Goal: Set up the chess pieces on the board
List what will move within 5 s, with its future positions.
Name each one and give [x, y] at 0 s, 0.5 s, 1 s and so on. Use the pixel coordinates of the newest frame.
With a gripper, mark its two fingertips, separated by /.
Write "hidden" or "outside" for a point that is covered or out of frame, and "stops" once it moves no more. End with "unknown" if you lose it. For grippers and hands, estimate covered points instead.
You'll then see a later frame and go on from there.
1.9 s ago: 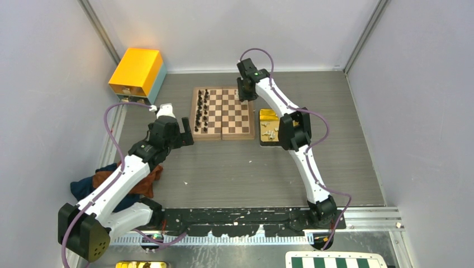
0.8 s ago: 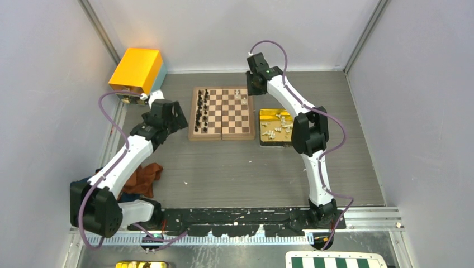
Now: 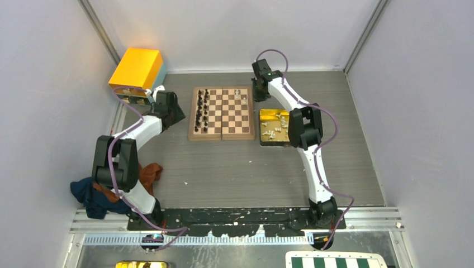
wooden chessboard: [222, 113] [222, 113] [222, 113] [222, 113] [222, 114] [221, 116] [220, 121] [221, 126] [223, 129] [224, 130] [227, 131]
left gripper: [178, 104]/[176, 105] [183, 110]/[181, 110] [188, 115]/[186, 115] [189, 115]/[187, 116] [189, 116]/[187, 116] [188, 119]/[186, 120] [187, 124]/[185, 125] [187, 129]/[185, 130] [189, 131]/[186, 132] [191, 131]/[188, 132] [194, 131]/[192, 132]
right gripper: [256, 101]/[258, 101] [254, 103]/[257, 103] [253, 105]/[255, 105] [253, 107]/[255, 107] [252, 109]/[255, 109] [251, 111]/[254, 111] [251, 116]/[253, 116] [252, 120]/[254, 120] [254, 124]/[257, 124] [257, 127]/[259, 127] [259, 128]/[262, 128]

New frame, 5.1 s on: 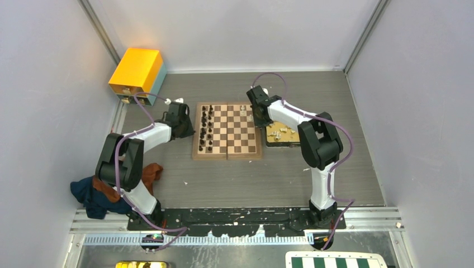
left gripper: [195, 131]/[193, 132] [196, 131]/[194, 132] [199, 129]/[197, 130] [189, 114]/[185, 115] [179, 98]/[173, 100] [177, 92]/[166, 95] stops
right gripper: [260, 128]/[262, 128] [261, 129]/[264, 129] [257, 125]/[260, 125] [263, 118]/[269, 118] [269, 110]/[278, 111] [281, 117]/[292, 119] [283, 120]/[295, 123] [284, 119]/[295, 121] [285, 119]/[294, 121] stops

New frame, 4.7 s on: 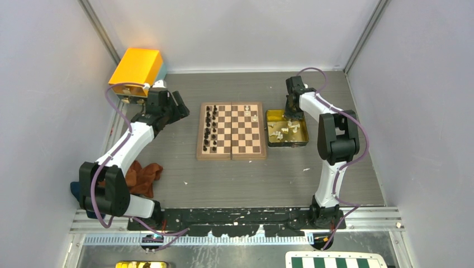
white chess piece: [290, 124] [290, 124] [290, 124] [291, 124] [285, 115] [266, 104] [258, 106] [256, 109] [255, 111] stops
right gripper: [288, 120]/[293, 121] [288, 121]/[293, 121] [289, 121]/[293, 122] [290, 122]/[293, 123] [283, 112]/[287, 113] [264, 101]/[268, 102] [256, 104]/[260, 104] [254, 107]/[258, 107] [252, 109]/[257, 109] stops

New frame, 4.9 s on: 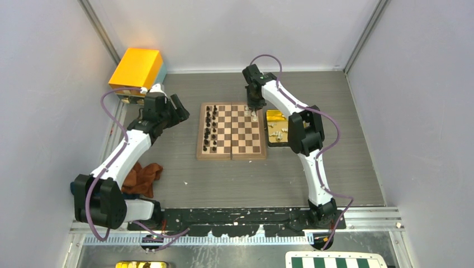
right gripper: [252, 110]/[256, 110] [251, 109]/[257, 109] [250, 109]/[257, 109] [256, 104]/[265, 105] [271, 104]/[281, 106] [280, 115]/[290, 118] [283, 117]/[292, 119] [285, 118]/[293, 119] stops

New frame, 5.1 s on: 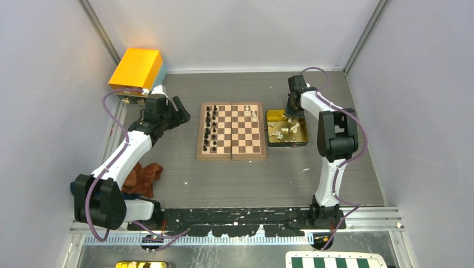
white chess piece: [290, 120] [287, 116] [271, 99] [262, 102] [254, 105] stops
right gripper: [288, 118]/[292, 119] [285, 114]/[289, 116] [269, 97]/[274, 98] [260, 100]/[264, 101] [252, 103]/[256, 103] [251, 105]/[256, 105] [251, 105]/[256, 105] [249, 103]/[257, 103] [250, 98]/[259, 98] [268, 100]/[277, 101] [285, 118]/[294, 121]

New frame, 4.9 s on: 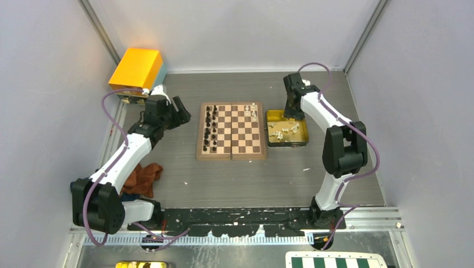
white chess piece: [295, 130] [295, 130] [295, 130] [295, 130] [295, 130] [293, 130] [280, 130] [267, 130] [259, 133] [256, 135] [255, 137]
right gripper: [285, 117]/[293, 120] [287, 123]/[295, 127] [292, 124]/[298, 127] [291, 126]/[298, 128] [293, 127]/[298, 129] [291, 127]/[295, 129] [278, 127]/[282, 128] [265, 127]/[269, 128] [257, 130]/[261, 131] [254, 133]/[258, 133] [253, 135]/[257, 135]

